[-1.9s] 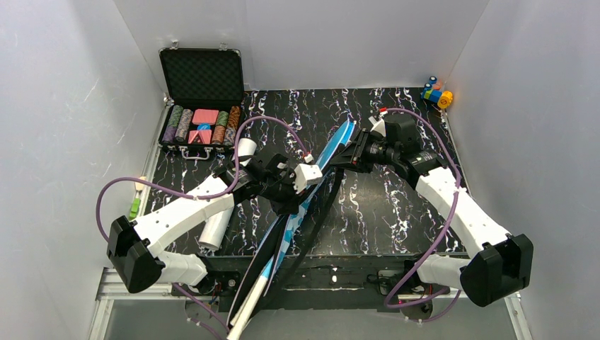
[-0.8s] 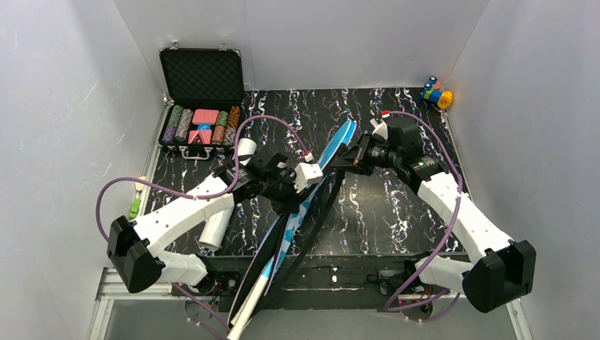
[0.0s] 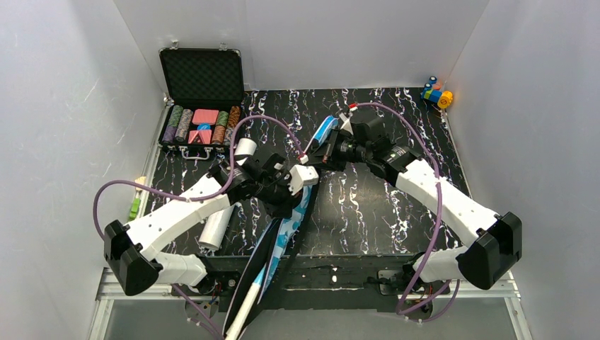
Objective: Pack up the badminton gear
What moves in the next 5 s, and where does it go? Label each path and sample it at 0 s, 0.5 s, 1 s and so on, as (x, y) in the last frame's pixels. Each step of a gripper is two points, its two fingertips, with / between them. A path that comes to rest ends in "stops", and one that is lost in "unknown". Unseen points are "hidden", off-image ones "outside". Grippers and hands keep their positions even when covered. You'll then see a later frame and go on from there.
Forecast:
robot's left gripper: (291, 214)/(291, 214) (286, 218)/(286, 219) (286, 222)/(286, 222) (292, 213)/(292, 213) (295, 209)/(295, 209) (295, 208)/(295, 209) (295, 209)/(295, 209) (295, 209)/(295, 209) (295, 209)/(295, 209) (295, 210)/(295, 210) (295, 201)/(300, 214)
robot's right gripper: (305, 162)/(305, 162) (292, 171)/(292, 171) (292, 177)/(292, 177) (320, 179)/(322, 181) (319, 181)/(325, 186) (320, 160)/(325, 167) (325, 152)/(329, 159) (326, 154)/(326, 155) (325, 161)/(325, 161) (310, 187)/(310, 187) (300, 204)/(300, 204)

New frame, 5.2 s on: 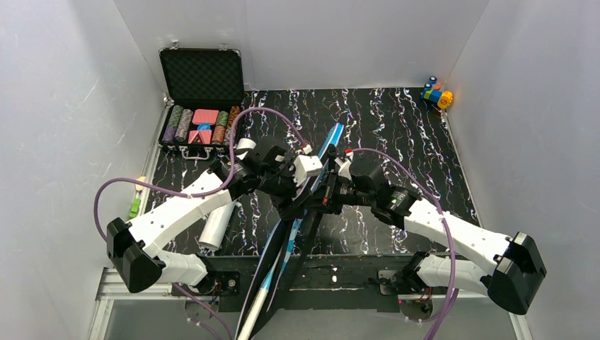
blue racket bag: (290, 226) (291, 226) (291, 226) (290, 225) (290, 222) (290, 224) (291, 224) (292, 222) (294, 216) (294, 213) (299, 203)
white-handled badminton racket: (288, 233) (289, 233) (289, 233) (289, 231) (289, 228) (288, 230) (288, 230) (289, 229) (291, 222) (290, 220) (296, 210)
robot's left gripper: (296, 197)/(303, 215) (301, 178)/(309, 195) (309, 181)/(315, 190) (316, 183)/(316, 183) (318, 175)/(318, 176) (300, 142)/(317, 159) (301, 172)/(309, 180) (309, 173)/(309, 173) (309, 163)/(309, 163) (305, 152)/(305, 152) (298, 141)/(298, 141)
robot's right gripper: (301, 204)/(301, 204) (300, 205)/(300, 205) (300, 205)/(300, 205) (300, 198)/(300, 198) (302, 190)/(302, 190) (298, 201)/(298, 201) (298, 202)/(298, 202) (297, 199)/(297, 199) (294, 203)/(294, 203) (291, 215)/(291, 215) (299, 232)/(299, 232)

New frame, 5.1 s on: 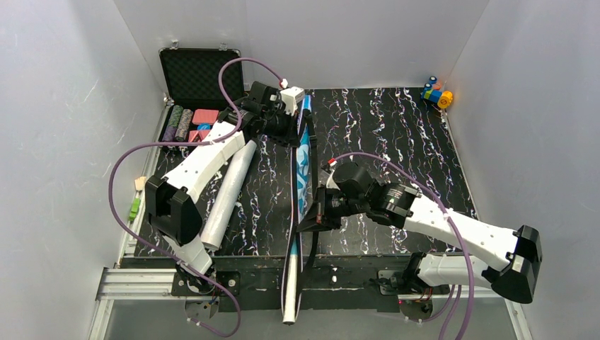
blue racket bag: (299, 202) (300, 196) (302, 195) (303, 191) (304, 185) (306, 187) (303, 186) (307, 183) (312, 173) (315, 157) (317, 151)
white-handled badminton racket: (297, 209) (299, 203) (302, 201) (303, 197) (303, 192) (302, 194) (301, 194) (306, 191) (314, 181) (320, 162) (319, 153)
robot's left gripper: (298, 143)/(298, 143) (294, 138)/(294, 138) (288, 134)/(294, 136) (278, 122)/(296, 140) (287, 150)/(286, 185) (300, 167)/(288, 198) (314, 196)/(298, 226) (323, 198)/(323, 198) (337, 175)/(336, 176) (334, 162)/(334, 163) (322, 149)/(322, 150)
robot's right gripper: (298, 229)/(298, 229) (305, 255)/(305, 255) (317, 262)/(317, 262) (323, 248)/(323, 248) (325, 232)/(325, 232) (329, 233)/(329, 233) (331, 232)/(331, 232) (339, 227)/(339, 227) (373, 194)/(378, 193) (386, 166)/(396, 166) (366, 145)/(380, 147)

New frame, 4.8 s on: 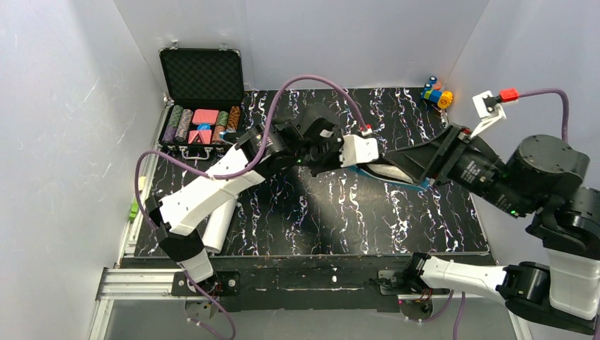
blue racket bag: (319, 153) (312, 147) (309, 149) (313, 143) (317, 137) (327, 138) (329, 141) (324, 142) (313, 144) (278, 166) (263, 181)
white-handled badminton racket: (322, 155) (313, 147) (312, 148) (315, 140) (319, 134) (329, 138) (331, 141) (327, 143) (316, 145) (281, 166) (265, 180)
robot's left gripper: (334, 158)/(334, 159) (321, 151)/(321, 151) (326, 153)/(326, 153) (333, 142)/(333, 142) (332, 140)/(333, 140) (342, 137)/(342, 138) (342, 142)/(343, 143) (346, 140)/(346, 141) (339, 139)/(339, 139) (319, 150)/(319, 150) (288, 169)/(288, 170)
robot's right gripper: (385, 153)/(396, 153) (359, 145)/(374, 148) (407, 146)/(419, 150) (419, 145)/(419, 145) (412, 143)/(412, 143) (428, 150)/(428, 150) (421, 148)/(421, 148) (385, 166)/(385, 166) (377, 170)/(377, 170) (359, 168)/(359, 168) (333, 174)/(333, 174)

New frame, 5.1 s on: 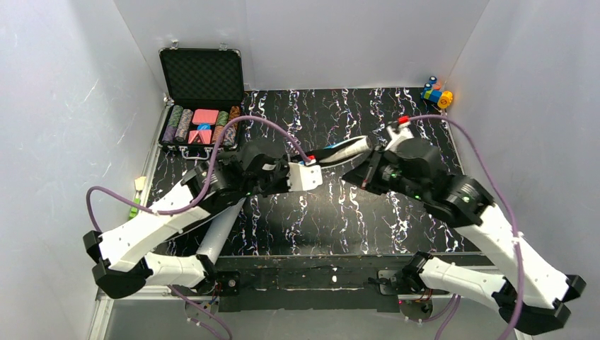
blue racket bag: (259, 185) (253, 188) (253, 187) (251, 187) (245, 190) (244, 192) (253, 188) (265, 180) stops
white-handled badminton racket: (261, 184) (257, 188) (258, 187) (255, 187) (249, 189) (247, 190) (249, 190) hidden hidden hidden hidden
robot's left gripper: (287, 174)/(287, 175) (287, 182)/(287, 183) (288, 181)/(288, 182) (287, 182)/(287, 183) (282, 184)/(282, 185) (284, 186)/(284, 186) (293, 185)/(293, 186) (304, 177)/(304, 177) (304, 179)/(304, 179) (303, 183)/(303, 183) (304, 172)/(304, 173)
robot's right gripper: (346, 175)/(347, 176) (365, 150)/(365, 150) (390, 162)/(390, 162) (373, 169)/(373, 169) (359, 173)/(359, 173) (350, 173)/(350, 173) (361, 175)/(361, 175) (340, 180)/(350, 183) (350, 171)/(356, 173) (368, 153)/(374, 156) (352, 176)/(361, 178)

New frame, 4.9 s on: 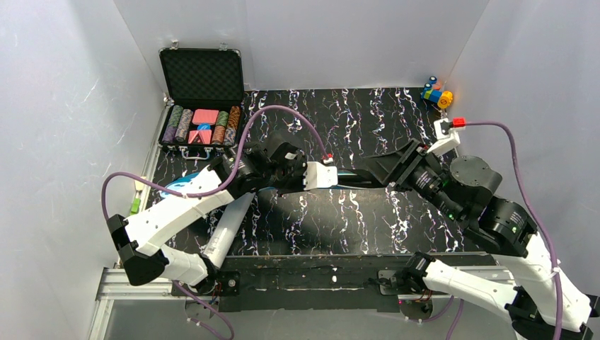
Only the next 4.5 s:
blue racket bag: (267, 180) (270, 169) (272, 172) (273, 173) (274, 174) (277, 174) (279, 174) (275, 175) (270, 176) (274, 172)
robot's left gripper: (303, 182)/(303, 183) (305, 166)/(305, 166) (305, 170)/(305, 171) (304, 172)/(304, 172) (303, 172)/(303, 173) (303, 172)/(303, 173) (305, 170)/(305, 171) (304, 172)/(305, 173) (303, 173)/(303, 174) (298, 174)/(298, 174)
robot's right gripper: (363, 158)/(373, 162) (343, 183)/(351, 184) (325, 167)/(336, 167) (326, 162)/(335, 163) (330, 160)/(336, 161) (330, 160)/(331, 160) (341, 160)/(341, 160) (362, 163)/(362, 163) (384, 169)/(384, 169) (398, 176)/(398, 176)

